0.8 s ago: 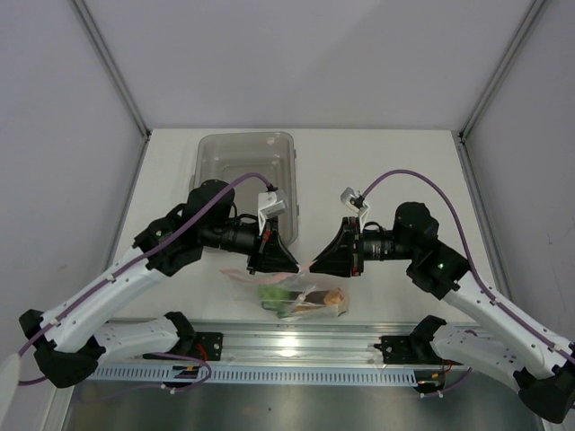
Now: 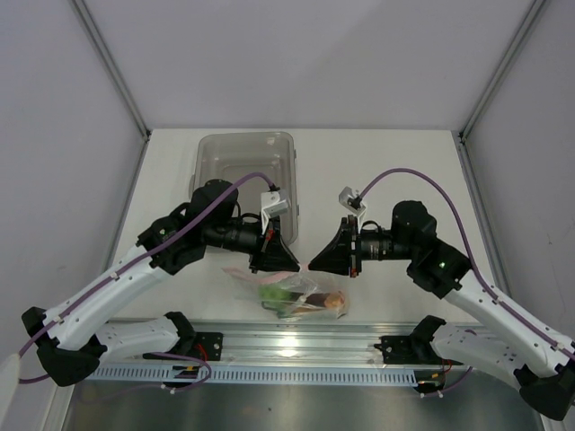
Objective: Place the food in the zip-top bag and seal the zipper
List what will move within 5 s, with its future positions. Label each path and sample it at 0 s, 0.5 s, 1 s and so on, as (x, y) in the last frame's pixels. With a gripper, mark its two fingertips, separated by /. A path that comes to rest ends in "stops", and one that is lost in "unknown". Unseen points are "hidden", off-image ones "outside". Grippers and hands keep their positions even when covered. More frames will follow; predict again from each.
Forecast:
clear zip-top bag of food: (291, 292) (301, 289) (306, 281) (314, 270) (318, 264) (321, 260) (324, 258) (331, 255) (331, 258) stops
robot's left gripper: (299, 267)/(299, 267) (292, 268)/(292, 268) (286, 259)/(286, 259) (288, 235)/(288, 235) (280, 226)/(280, 226) (284, 211)/(285, 212) (274, 202)/(284, 208) (240, 180)/(264, 191) (271, 180)/(288, 201) (305, 184)/(311, 198) (298, 206)/(307, 215)
robot's right gripper: (309, 264)/(309, 264) (324, 261)/(324, 261) (336, 247)/(336, 247) (349, 230)/(349, 230) (353, 223)/(353, 223) (360, 220)/(360, 220) (365, 221)/(365, 221) (375, 218)/(375, 218) (373, 220)/(373, 220) (368, 220)/(368, 220) (367, 221)/(367, 221)

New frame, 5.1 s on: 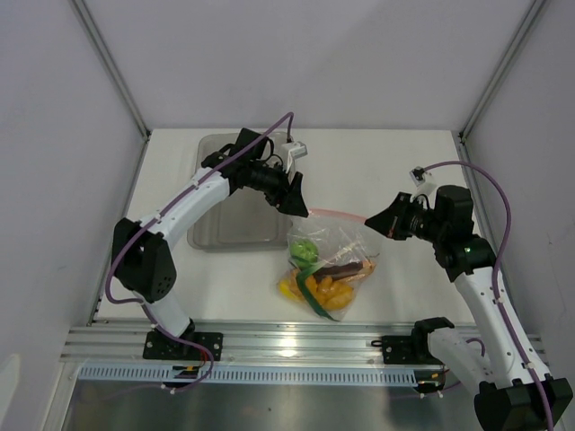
clear zip-top bag of food: (328, 260) (328, 260) (328, 260) (329, 260) (330, 260) (332, 258) (339, 252) (347, 247) (353, 239) (355, 234) (358, 233)
robot's left gripper: (298, 205)/(308, 214) (298, 200)/(309, 209) (303, 205)/(309, 210) (304, 212)/(305, 213) (299, 212)/(299, 212) (292, 208)/(297, 210) (273, 185)/(294, 194) (271, 191)/(291, 201) (273, 196)/(290, 210) (269, 213)/(285, 228) (261, 232)/(276, 245)
robot's right gripper: (367, 221)/(367, 221) (367, 221)/(367, 221) (367, 220)/(367, 220) (367, 220)/(367, 220) (370, 219)/(370, 219) (371, 219)/(371, 219) (383, 216)/(383, 216) (397, 210)/(397, 210) (398, 203)/(398, 203) (396, 200)/(403, 205) (391, 186)/(416, 200)

